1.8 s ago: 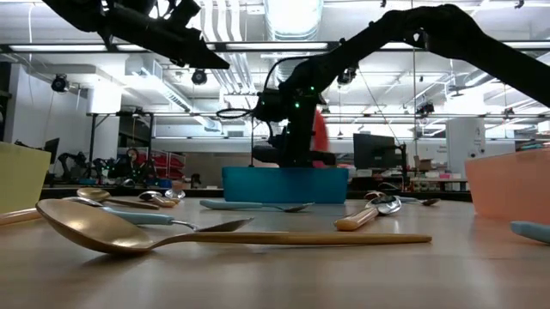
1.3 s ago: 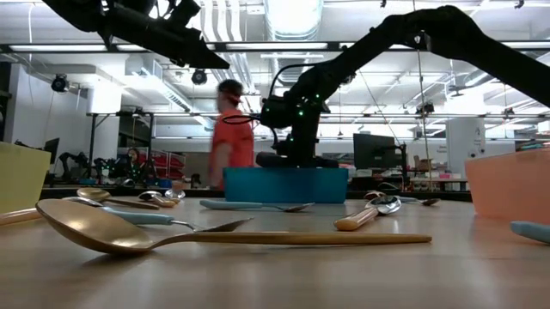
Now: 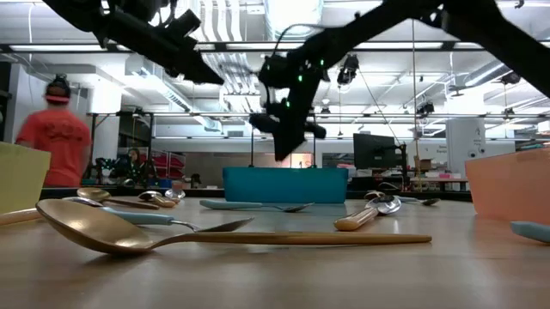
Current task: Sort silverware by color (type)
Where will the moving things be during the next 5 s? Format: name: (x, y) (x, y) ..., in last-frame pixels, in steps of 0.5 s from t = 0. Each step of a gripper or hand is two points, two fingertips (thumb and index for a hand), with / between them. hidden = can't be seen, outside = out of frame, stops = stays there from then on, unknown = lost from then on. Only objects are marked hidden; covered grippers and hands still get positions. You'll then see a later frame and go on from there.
robot's left gripper: (221, 84)/(221, 84) (206, 107)/(206, 107) (180, 131)/(180, 131) (156, 137)/(156, 137) (146, 130)/(146, 130) (162, 99)/(162, 99) (184, 90)/(184, 90) (225, 108)/(225, 108) (249, 103)/(249, 103) (262, 133)/(262, 132) (263, 182)/(267, 182)
robot's right gripper: (277, 159)/(279, 159) (280, 132)/(282, 133) (309, 121)/(311, 122) (286, 113)/(288, 113) (285, 111)/(286, 112) (281, 112)/(283, 113) (280, 85)/(281, 87) (279, 55)/(279, 57) (294, 26)/(294, 27) (301, 28)/(300, 29) (308, 39)/(307, 40)

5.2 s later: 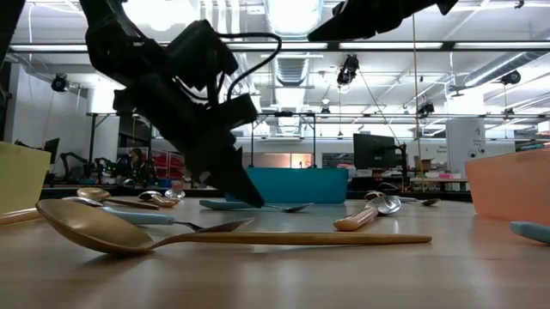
blue-handled spoon: (254, 207) (249, 207) (246, 187) (237, 138) (192, 73) (103, 56) (36, 79) (14, 94) hidden hidden hidden
hand on the right: outside outside outside outside (82, 182)/(89, 183) outside (183, 186)/(188, 190) outside outside outside (449, 112)/(450, 107)
robot's left gripper: (258, 200)/(260, 203) (254, 211)/(256, 214) (253, 208)/(253, 208) (252, 130)/(252, 129) (223, 80)/(224, 79) (106, 61)/(106, 59) (4, 64)/(6, 63) outside outside outside outside
robot's right gripper: (308, 39)/(307, 40) (308, 39)/(307, 39) (308, 40)/(308, 41) (309, 48)/(309, 49) (310, 56)/(310, 56) stops

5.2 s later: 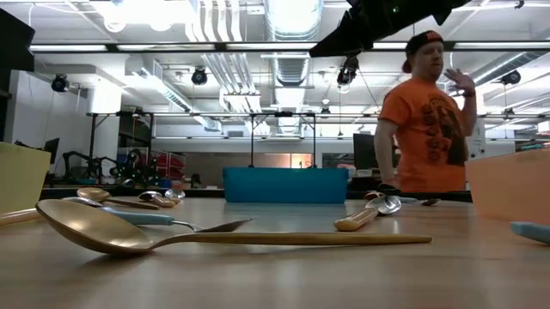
hand on the right: (448, 85)/(445, 72) (514, 120)/(524, 117) outside outside outside outside outside outside outside outside outside
robot's left gripper: outside outside (115, 63)/(116, 62) (176, 64)/(175, 63) (176, 38)/(175, 37) (180, 22)/(180, 23) (181, 24)/(181, 26) (179, 36)/(179, 37) (177, 44)/(177, 46) (173, 50)/(173, 52) (170, 55)/(169, 56)
robot's right gripper: (309, 55)/(309, 56) (309, 55)/(309, 56) (309, 55)/(309, 56) (309, 55)/(309, 57) (316, 68)/(317, 71) (328, 91)/(330, 94) (316, 118)/(320, 120) (332, 111)/(337, 113) (380, 101)/(386, 103) (374, 115)/(387, 117) (365, 130)/(402, 135)

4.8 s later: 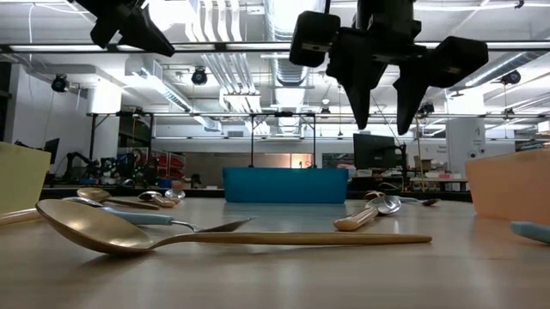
silver spoon with wooden handle: (368, 215) (368, 215) (368, 215) (368, 215) (369, 215) (376, 215) (364, 191) (364, 117) (440, 76) (511, 64) (540, 92)
robot's right gripper: (369, 127)/(404, 131) (361, 134)/(398, 138) (361, 191)/(396, 190) (356, 217)/(389, 214) (365, 218)/(387, 215) (367, 217)/(374, 217) (350, 199)/(354, 199) (344, 122)/(348, 123) (446, 70)/(450, 70) (523, 71)/(529, 71) outside

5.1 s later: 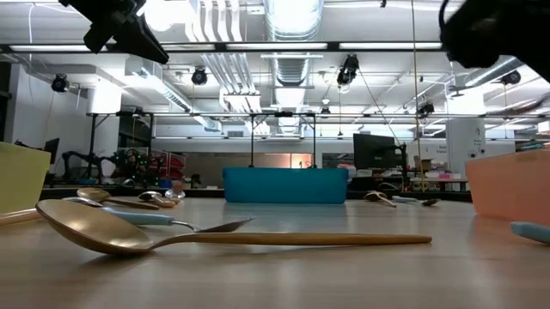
robot's left gripper: (166, 59)/(166, 61) (166, 59)/(166, 61) (166, 59)/(166, 61) (166, 59)/(166, 61) (166, 59)/(166, 61) (166, 59)/(166, 61) (166, 59)/(166, 61) (166, 59)/(166, 61) (166, 59)/(166, 61) (166, 60)/(166, 61) (159, 84)/(158, 84)
robot's right gripper: outside outside outside outside outside outside outside outside outside (414, 113)/(418, 115) (345, 92)/(347, 93)

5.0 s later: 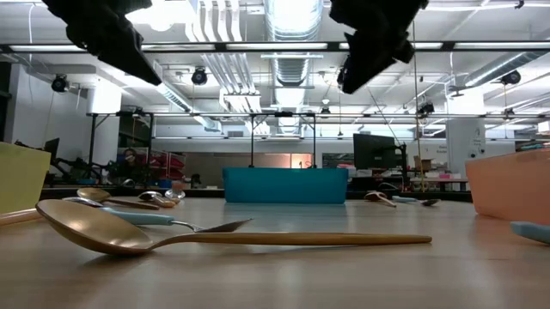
robot's left gripper: (159, 84)/(158, 84) (161, 101)/(160, 101) (159, 107)/(159, 107) (168, 87)/(168, 86) (128, 128)/(125, 128) (125, 157)/(122, 157) (134, 164)/(131, 164) (122, 178)/(119, 178) (121, 187)/(118, 188) (119, 189)/(116, 190) (109, 195)/(106, 196)
robot's right gripper: (345, 92)/(347, 93) (298, 76)/(300, 77) (306, 63)/(307, 64) (316, 54)/(317, 55) (314, 48)/(315, 49) (314, 49)/(315, 50) (314, 50)/(315, 51) (314, 55)/(315, 55) stops

